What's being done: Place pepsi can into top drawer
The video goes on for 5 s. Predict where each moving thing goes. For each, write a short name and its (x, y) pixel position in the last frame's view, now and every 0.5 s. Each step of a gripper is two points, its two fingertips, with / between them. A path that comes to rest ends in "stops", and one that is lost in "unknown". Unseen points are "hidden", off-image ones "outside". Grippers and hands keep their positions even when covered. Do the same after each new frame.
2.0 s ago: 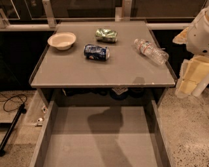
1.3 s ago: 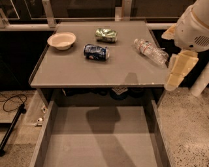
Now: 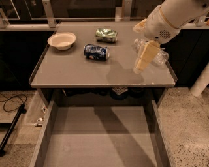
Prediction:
robot gripper: (137, 71)/(134, 29) (133, 71)/(129, 30) (118, 67)/(115, 29) (105, 64)/(105, 29) (101, 64)/(102, 32) (97, 64)/(100, 36) (94, 65)/(98, 39) (94, 65)/(98, 41) (94, 62)/(97, 45) (94, 60)/(96, 46) (95, 59)/(96, 47)

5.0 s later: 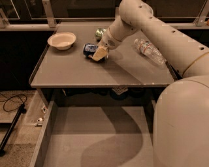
blue pepsi can: (96, 52) (96, 51) (102, 48) (110, 50) (116, 62) (120, 80) (127, 98) (126, 101) (125, 110) (124, 120) (120, 123)
robot gripper: (95, 59)/(96, 47) (95, 58)/(97, 45) (102, 56)/(104, 42) (110, 59)/(112, 43) (115, 71)/(118, 55) (119, 91)/(123, 72) (125, 109)/(130, 90) (124, 112)/(129, 94) (123, 121)/(128, 103) (121, 130)/(127, 113) (117, 132)/(123, 116)

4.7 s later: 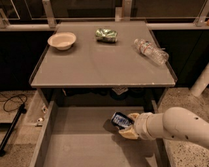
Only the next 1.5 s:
blue pepsi can: (123, 123) (119, 123) (117, 123) (117, 123)
robot gripper: (121, 132)/(127, 116) (115, 132)/(122, 116) (113, 132)/(120, 116) (113, 133)/(120, 117)

